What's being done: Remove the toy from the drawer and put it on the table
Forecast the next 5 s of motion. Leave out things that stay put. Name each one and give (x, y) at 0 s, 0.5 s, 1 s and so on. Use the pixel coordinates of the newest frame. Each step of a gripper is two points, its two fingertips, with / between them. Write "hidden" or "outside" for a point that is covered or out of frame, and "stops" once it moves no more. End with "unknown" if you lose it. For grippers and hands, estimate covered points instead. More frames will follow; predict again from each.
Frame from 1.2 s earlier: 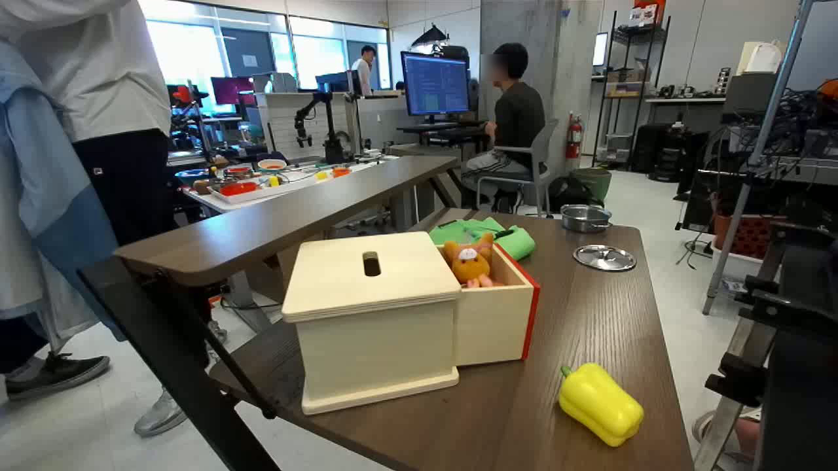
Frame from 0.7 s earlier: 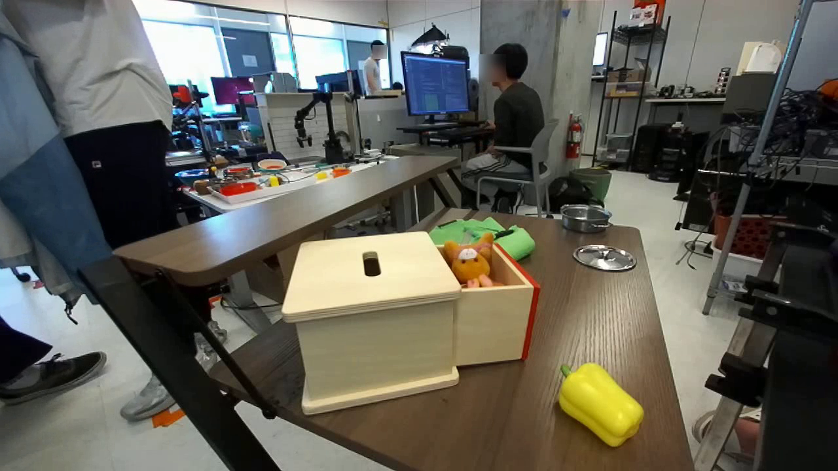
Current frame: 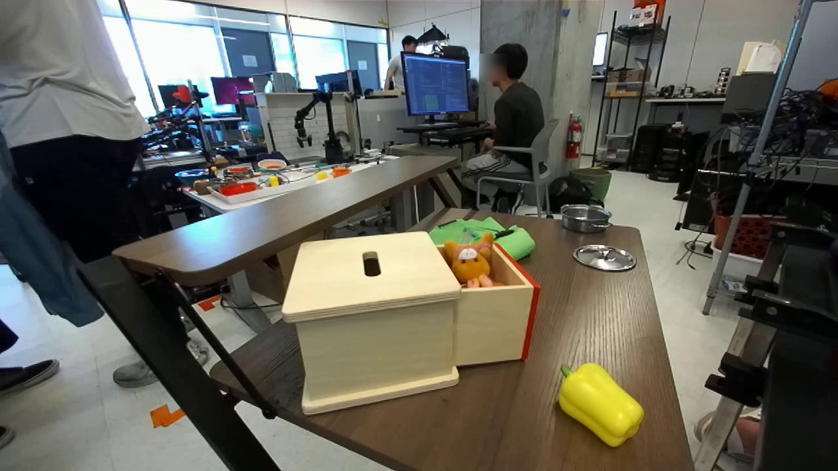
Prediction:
orange plush toy: (470, 263) (470, 263) (470, 263) (470, 263) (470, 263) (470, 263) (470, 265) (472, 268) (474, 263) (467, 210) (514, 191)
gripper: outside outside (643, 49)/(638, 39) (549, 122)/(542, 123) (523, 189)/(519, 202) (496, 214)/(491, 234) (484, 236)/(481, 250) (486, 243)/(486, 244) (493, 240)/(493, 241) (481, 184)/(481, 185) (527, 161)/(527, 161)

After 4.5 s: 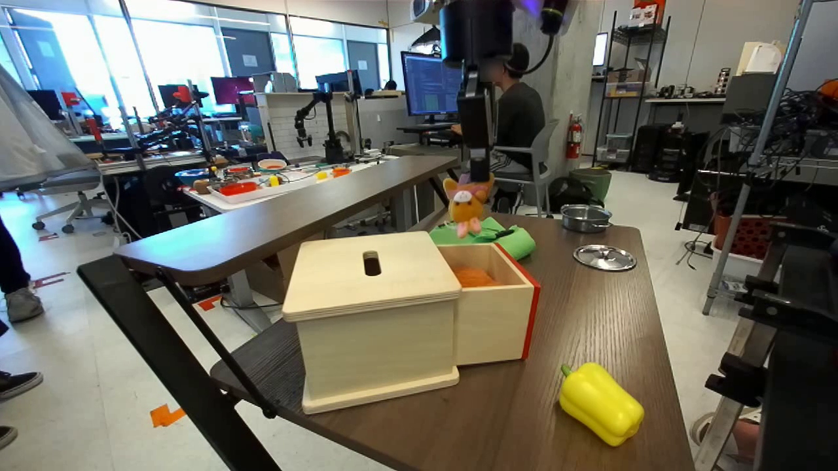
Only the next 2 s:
orange plush toy: (466, 205) (518, 189) (565, 219) (597, 249) (600, 272)
gripper: (482, 180)/(482, 180) (531, 163)/(531, 163) (585, 199)/(585, 200) (612, 229)/(612, 229) (609, 250)/(609, 250)

